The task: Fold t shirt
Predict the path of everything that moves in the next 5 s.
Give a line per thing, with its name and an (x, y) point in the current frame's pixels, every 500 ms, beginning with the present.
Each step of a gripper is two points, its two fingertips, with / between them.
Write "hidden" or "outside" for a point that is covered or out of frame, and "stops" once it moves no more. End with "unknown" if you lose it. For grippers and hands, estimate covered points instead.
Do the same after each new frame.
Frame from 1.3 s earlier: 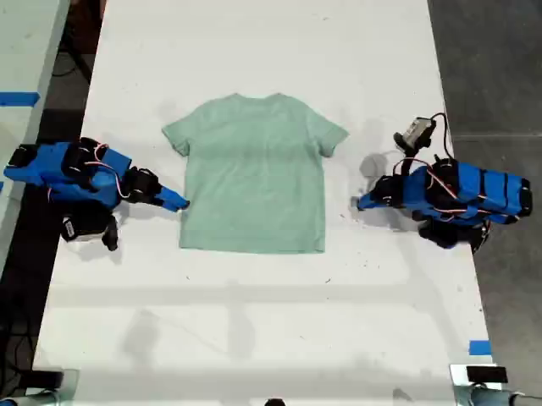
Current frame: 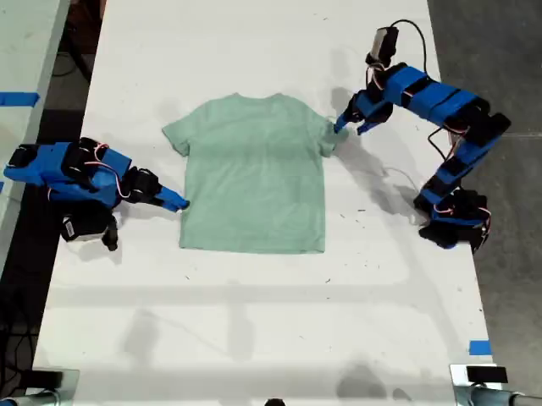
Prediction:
robot's left gripper: (182, 209)/(185, 208) (182, 209)/(185, 208) (182, 209)/(185, 208) (182, 209)/(185, 208) (182, 209)/(185, 208) (182, 209)/(185, 208) (182, 209)/(185, 208) (182, 209)/(185, 208) (182, 208)/(185, 209) (178, 213)/(184, 210) (185, 191)/(185, 191)
robot's right gripper: (357, 127)/(373, 131) (347, 126)/(349, 126) (273, 140)/(274, 139) (306, 106)/(306, 106) (363, 167)/(363, 167) (365, 193)/(365, 193) stops

